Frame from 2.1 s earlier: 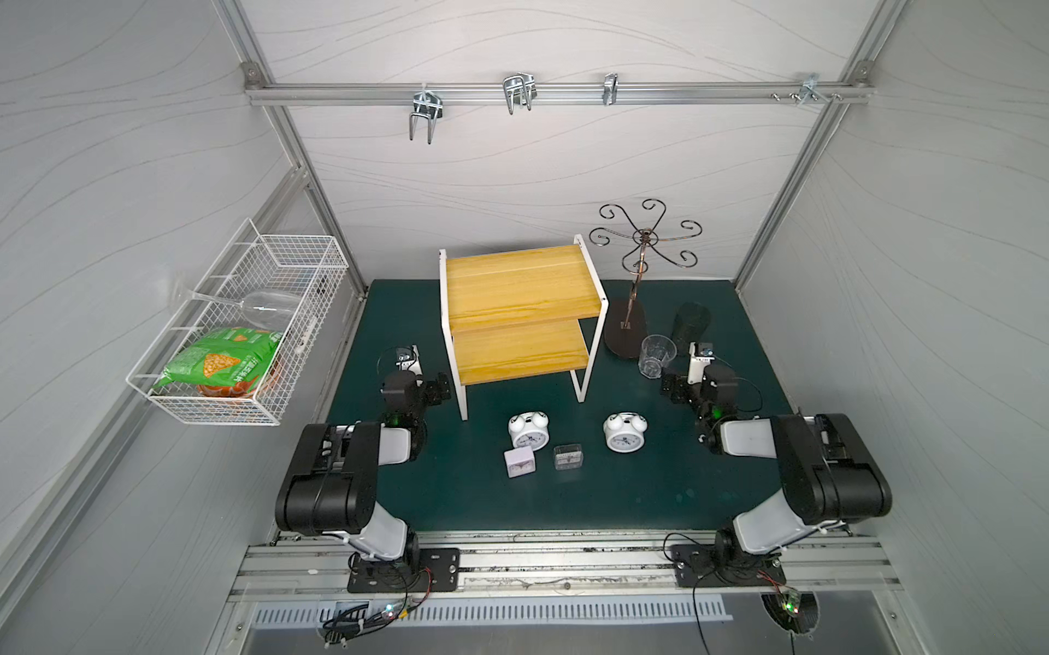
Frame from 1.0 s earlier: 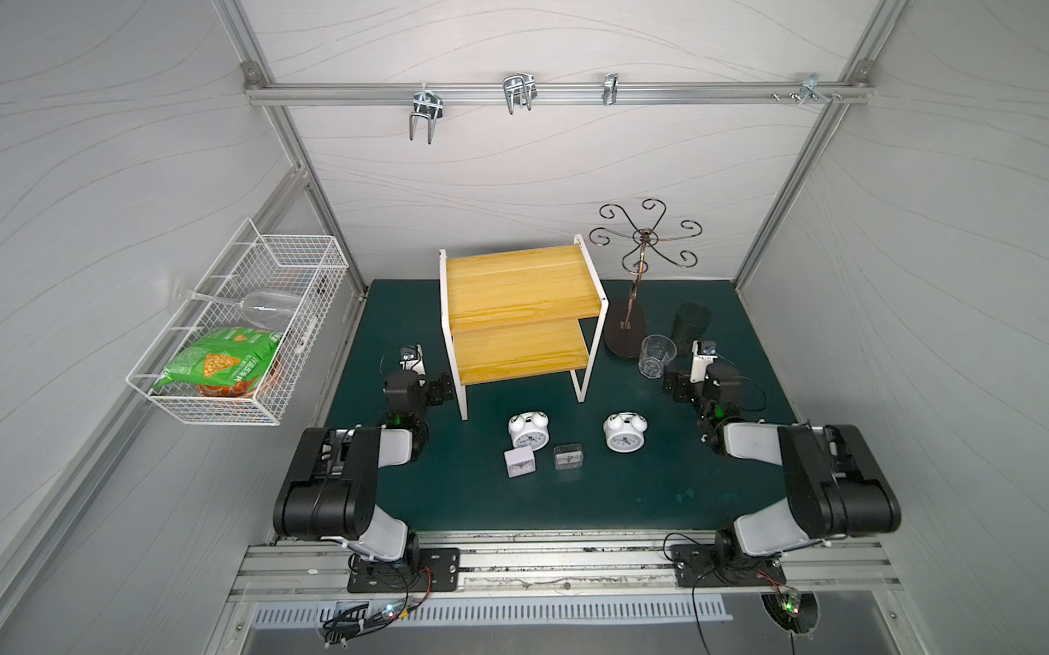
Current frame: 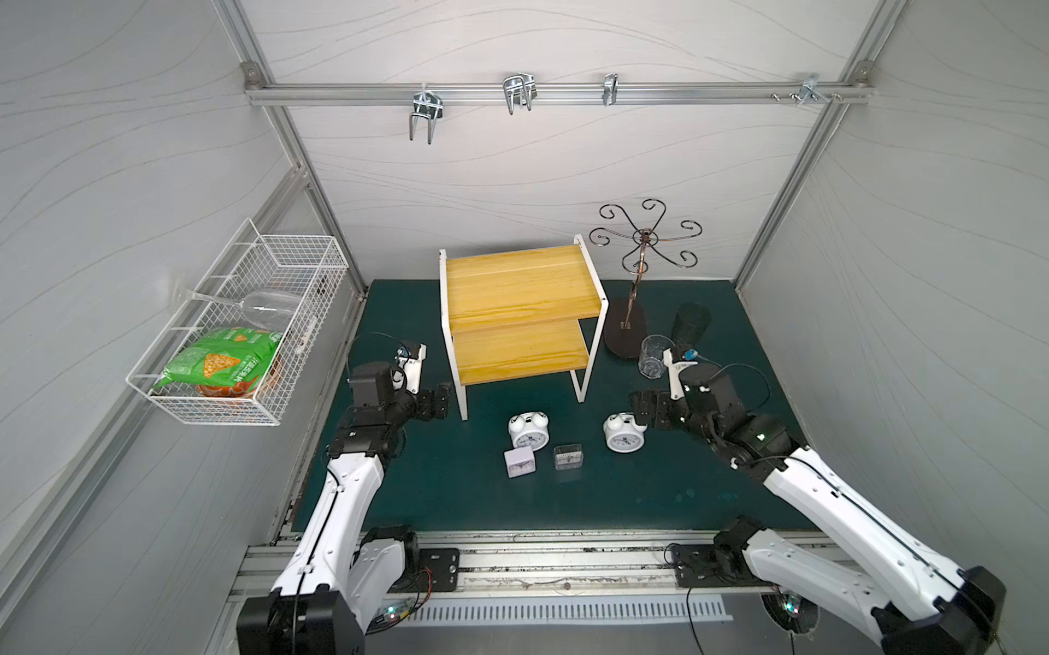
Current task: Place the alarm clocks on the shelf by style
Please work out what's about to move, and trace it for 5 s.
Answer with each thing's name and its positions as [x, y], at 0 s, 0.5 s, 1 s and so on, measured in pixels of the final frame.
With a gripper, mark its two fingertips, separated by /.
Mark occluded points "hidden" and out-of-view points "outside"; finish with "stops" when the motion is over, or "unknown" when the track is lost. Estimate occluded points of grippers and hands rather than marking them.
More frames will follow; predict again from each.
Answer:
white twin-bell alarm clock: [624, 432] [624, 432] [624, 432] [624, 432] [624, 432] [619, 430] [618, 429] [601, 406] [551, 391] [511, 380] [495, 369]
left gripper: [415, 370]/[441, 375] [448, 393]/[462, 413] [482, 414]/[497, 439] [483, 414]/[498, 439] [483, 414]/[498, 437] [483, 414]/[500, 439] [482, 414]/[498, 437] [465, 409]/[483, 430] [449, 403]/[470, 421] [443, 403]/[466, 419] [448, 412]/[469, 431]
right gripper: [649, 382]/[675, 373] [620, 432]/[652, 421] [613, 445]/[647, 439] [610, 443]/[647, 440] [604, 438]/[644, 435] [601, 435]/[639, 430] [600, 434]/[638, 429] [583, 411]/[621, 406] [533, 397]/[570, 389] [493, 388]/[531, 379] [476, 377]/[515, 367]

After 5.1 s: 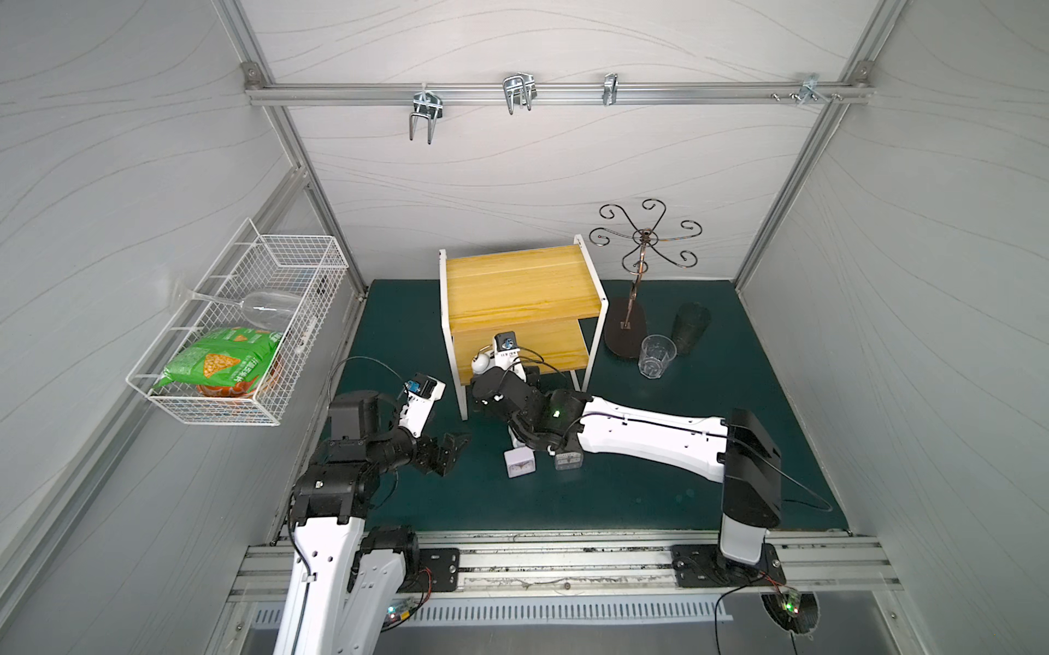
right gripper: [474, 375]/[513, 365] [469, 367]/[508, 357] [470, 363]/[509, 354] [473, 361]/[512, 353] [473, 358]/[512, 350] stops

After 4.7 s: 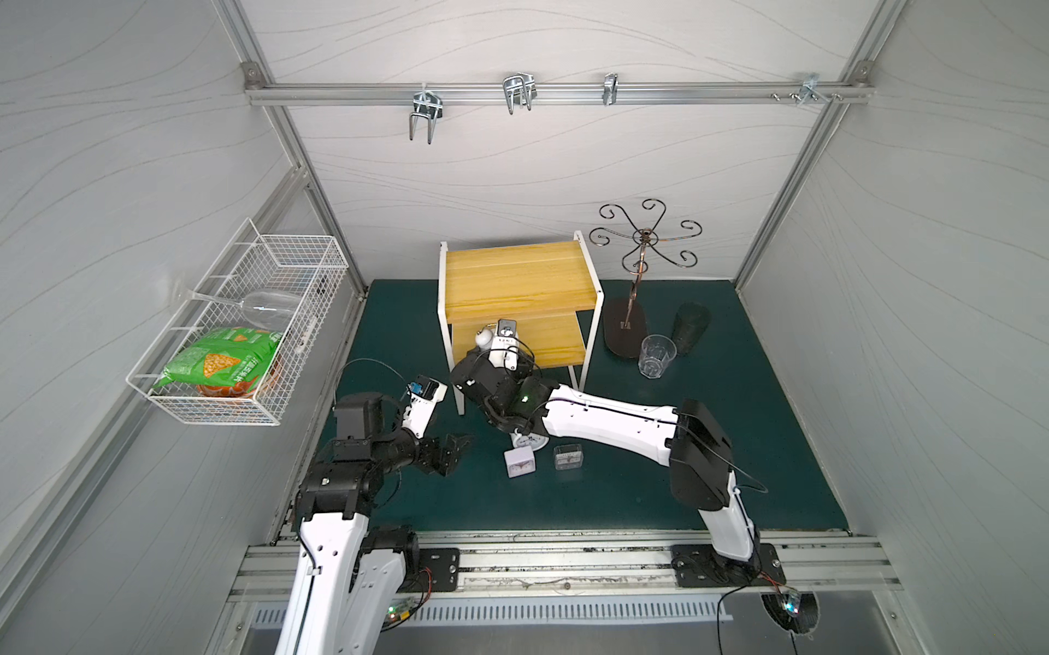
right gripper: [477, 352]/[516, 347] [477, 354]/[516, 349] [479, 355]/[518, 350] [480, 355]/[520, 350] [477, 357]/[525, 352] [475, 360]/[530, 355] [480, 368]/[536, 362] [509, 390]/[563, 384] [528, 425]/[578, 420] [514, 452]/[560, 445] [507, 444]/[553, 438]

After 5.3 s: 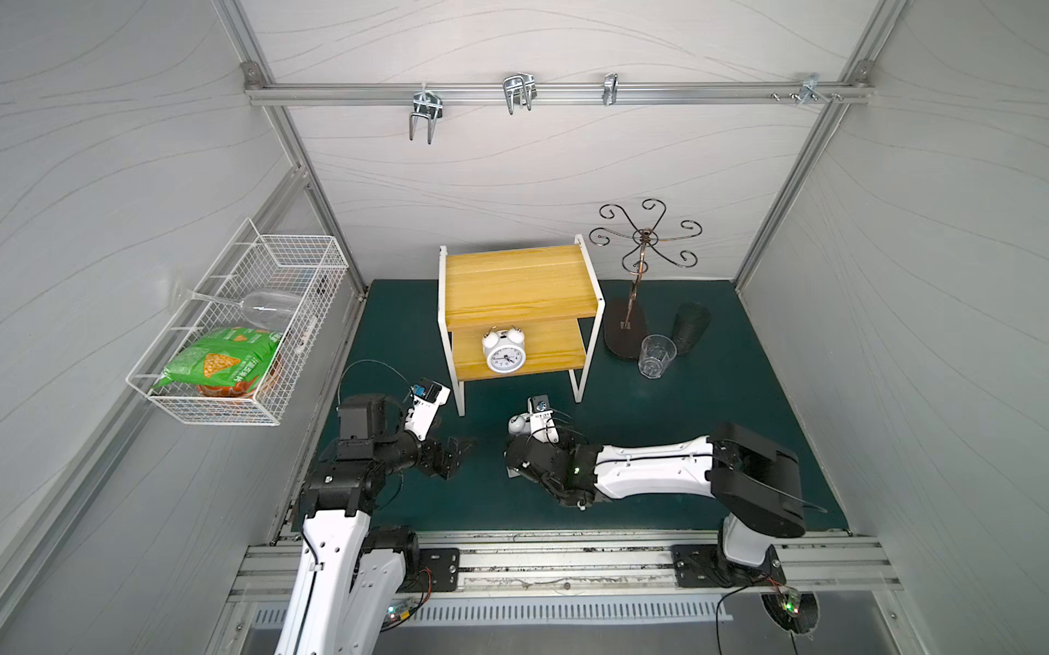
white twin-bell alarm clock: [528, 431] [528, 430] [530, 425] [543, 408] [556, 380] [558, 364] [556, 352] [554, 350] stops
right gripper: [506, 437]/[551, 431] [507, 435]/[547, 430] [511, 430]/[550, 425] [525, 412]/[563, 407] [538, 385]/[576, 379] [539, 370]/[577, 363] [536, 359]/[575, 352] [534, 355]/[574, 350] stops

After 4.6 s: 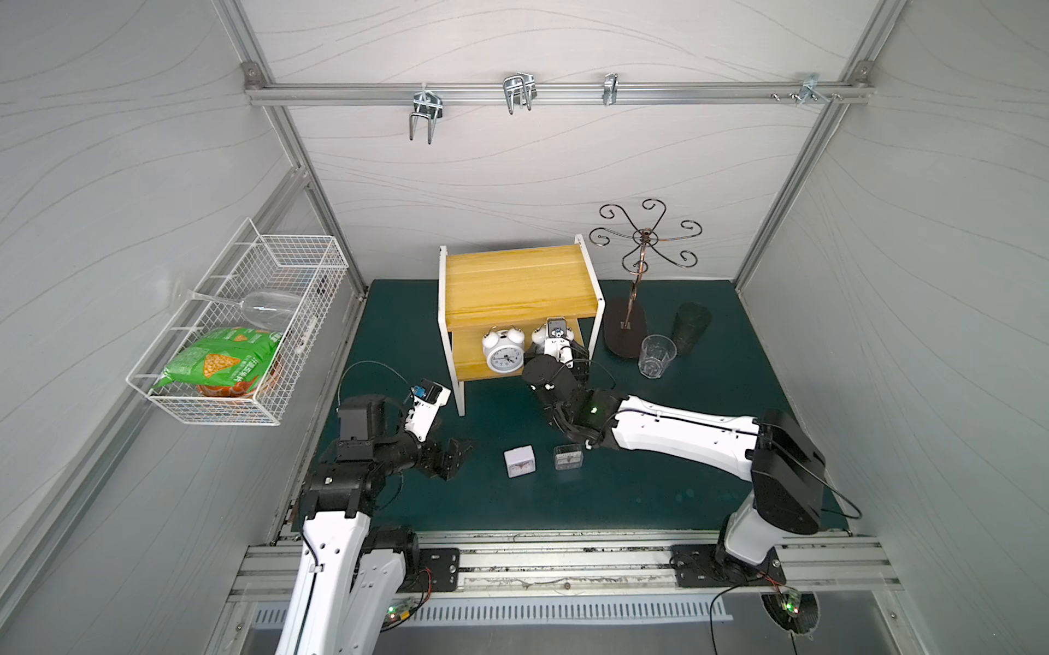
clear square alarm clock: [567, 457] [567, 457] [567, 457] [567, 457] [567, 457] hidden [567, 457] [567, 457] [567, 457] [568, 450] [569, 421]
right gripper: [533, 350]/[572, 347] [531, 349]/[572, 346] [528, 350]/[575, 346] [526, 349]/[580, 346] [534, 365]/[590, 361] [544, 404]/[597, 401] [551, 449]/[593, 445] [551, 455]/[588, 453] [552, 458]/[584, 457] [555, 453]/[583, 451] [555, 424]/[584, 422]

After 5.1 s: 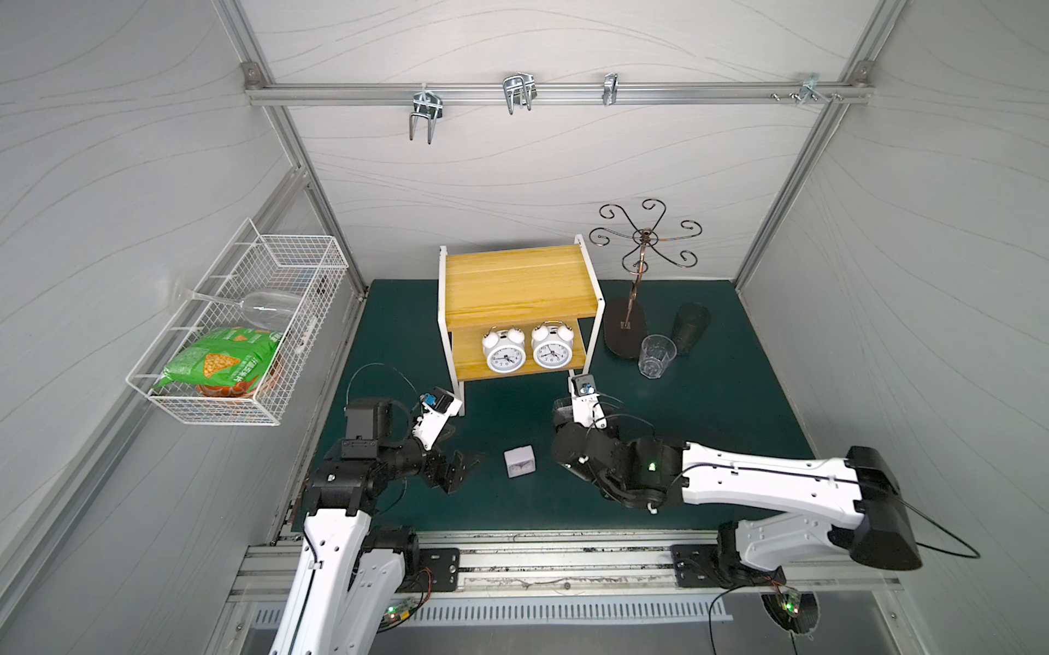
clear square alarm clock: [569, 411] [577, 344] hidden hidden hidden [562, 285] stops
right gripper: [554, 414]/[584, 413] [562, 347]/[593, 344] [550, 305]/[581, 302] [546, 289]/[578, 285] [543, 285]/[581, 282] [540, 290]/[585, 286] [547, 324]/[595, 319] [537, 417]/[581, 406] [511, 458]/[552, 448] [500, 467]/[541, 459] [500, 464]/[538, 458]

